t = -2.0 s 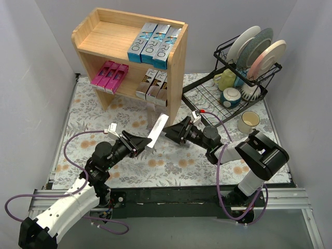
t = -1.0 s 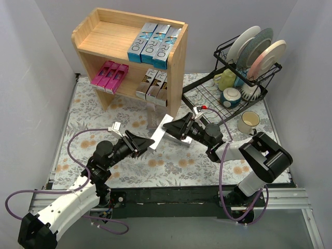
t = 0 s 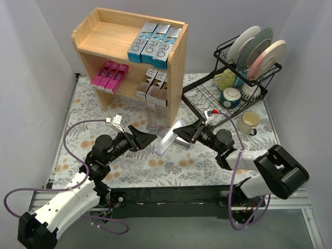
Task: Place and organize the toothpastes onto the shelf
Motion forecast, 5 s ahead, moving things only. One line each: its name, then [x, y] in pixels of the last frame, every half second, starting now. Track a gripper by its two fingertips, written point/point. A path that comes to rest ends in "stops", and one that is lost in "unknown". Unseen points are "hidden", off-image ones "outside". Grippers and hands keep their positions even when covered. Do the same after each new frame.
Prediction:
silver toothpaste box: [170, 138] [173, 139] [177, 140] [178, 140] [178, 140] [177, 140] [177, 140] [175, 133] [171, 115] [165, 87] [144, 49]
robot's left gripper: [148, 138]/[157, 135] [154, 140]/[167, 148] [156, 145]/[171, 156] [160, 145]/[174, 155] [163, 148]/[175, 156] [168, 144]/[180, 153] [171, 146]/[177, 150] [165, 136]/[170, 139] [161, 120]/[166, 122] [159, 93]/[165, 93] [136, 55]/[143, 51]
robot's right gripper: [173, 129]/[174, 131] [181, 123]/[185, 126] [184, 127]/[188, 131] [184, 126]/[187, 130] [184, 128]/[187, 132] [184, 129]/[187, 134] [183, 129]/[186, 133] [186, 117]/[193, 124] [205, 104]/[220, 105] [216, 105]/[234, 105] [216, 107]/[234, 107]

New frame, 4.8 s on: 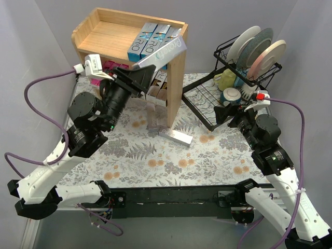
silver toothpaste box: [158, 56] [116, 34] [90, 29] [86, 34] [87, 34] [86, 37] stops
robot's left gripper: [147, 65]/[153, 63] [110, 44]/[115, 39] [78, 41]/[80, 34] [82, 47]/[82, 39] [82, 46]/[82, 33] [78, 53]/[81, 35] [72, 53]/[80, 35] [65, 50]/[76, 32] [61, 48]/[72, 30] [71, 51]/[80, 34] [77, 51]/[86, 33]
robot's right gripper: [216, 106]/[234, 106] [216, 109]/[234, 109] [210, 113]/[227, 111] [208, 114]/[225, 112] [208, 116]/[225, 114] [208, 116]/[225, 114] [207, 118]/[223, 116] [207, 119]/[223, 116] stops

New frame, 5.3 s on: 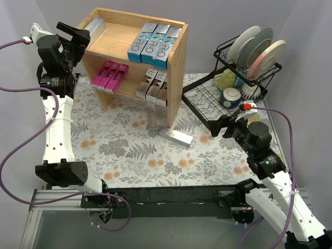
silver toothpaste box: [175, 136] [175, 136] [175, 136] [175, 136] [173, 139] [168, 142] [163, 144] [162, 144] [162, 144] [164, 143] [172, 137]
robot's left gripper: [78, 48]/[87, 31] [79, 50]/[90, 34] [95, 105]/[115, 104] [113, 131]/[129, 131] [113, 128]/[130, 129] [112, 126]/[129, 128] [127, 134]/[142, 134] [148, 154]/[166, 157] [155, 152]/[170, 154] [158, 153]/[166, 154] [164, 149]/[172, 152]
robot's right gripper: [209, 120]/[226, 118] [203, 127]/[219, 122] [190, 136]/[201, 127] [182, 142]/[193, 133] [177, 149]/[187, 138] [164, 169]/[172, 155] [162, 154]/[173, 142] [187, 142]/[203, 137] [194, 141]/[211, 138] [197, 141]/[214, 138] [203, 138]/[220, 137]

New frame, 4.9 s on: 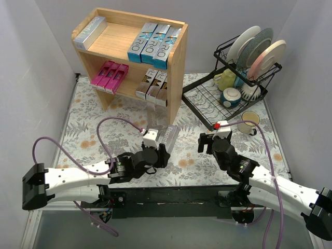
silver toothpaste box: [168, 141] [181, 119] [162, 68] [129, 29] [99, 24] [103, 32] [102, 35] stops
robot's left gripper: [162, 152]/[169, 154] [172, 130]/[181, 135] [147, 83]/[159, 89] [123, 47]/[134, 50] [92, 38]/[102, 39] [96, 40]/[106, 41] [89, 42]/[105, 42] [88, 47]/[104, 46] [86, 47]/[98, 46] [84, 46]/[94, 45] [79, 48]/[96, 44]
robot's right gripper: [199, 139]/[216, 137] [211, 135]/[228, 136] [210, 136]/[228, 137] [208, 137]/[226, 137] [206, 139]/[223, 138] stops

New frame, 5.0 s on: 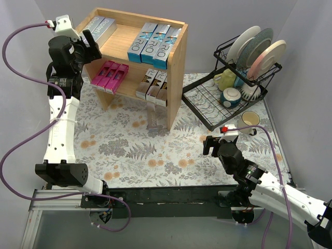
silver toothpaste box: [152, 117] [152, 117] [152, 117] [152, 117] [152, 117] [152, 117] [153, 118] [153, 118] [153, 118] [153, 121] [155, 135]
robot's left gripper: [78, 48]/[96, 44] [76, 73]/[97, 65] [115, 135]/[129, 127] [133, 132]/[147, 126] [141, 124]/[155, 121] [148, 123]/[155, 122] [145, 137]/[148, 136] [133, 142]/[148, 137] [143, 125]/[158, 123] [147, 127]/[155, 126] [148, 140]/[155, 140]
robot's right gripper: [204, 141]/[221, 139] [205, 140]/[221, 138] [205, 142]/[221, 140] [205, 142]/[221, 140] [206, 142]/[222, 141] [208, 143]/[224, 142] [207, 144]/[223, 143] [204, 146]/[221, 144] [205, 145]/[221, 142] [205, 145]/[221, 142] [200, 147]/[216, 143]

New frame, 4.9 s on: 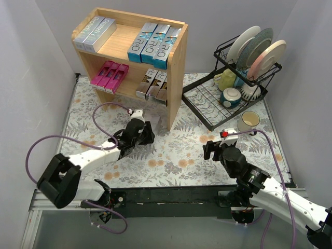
silver toothpaste box: [153, 129] [163, 151] [173, 160] [179, 163] [181, 164] [182, 164] [170, 170] stops
robot's left gripper: [146, 136]/[154, 135] [153, 154]/[159, 157] [162, 159]/[165, 166] [167, 159]/[168, 167] [171, 158]/[171, 166] [173, 156]/[172, 165] [169, 140]/[172, 158] [149, 141]/[164, 144] [119, 132]/[135, 124] [104, 130]/[119, 124] [113, 128]/[130, 123]
robot's right gripper: [203, 145]/[219, 142] [188, 150]/[201, 141] [177, 157]/[185, 143] [177, 165]/[181, 150] [178, 169]/[181, 154] [179, 167]/[181, 156] [180, 163]/[183, 157] [179, 164]/[188, 152] [163, 170]/[170, 156] [157, 175]/[163, 161] [161, 171]/[164, 164]

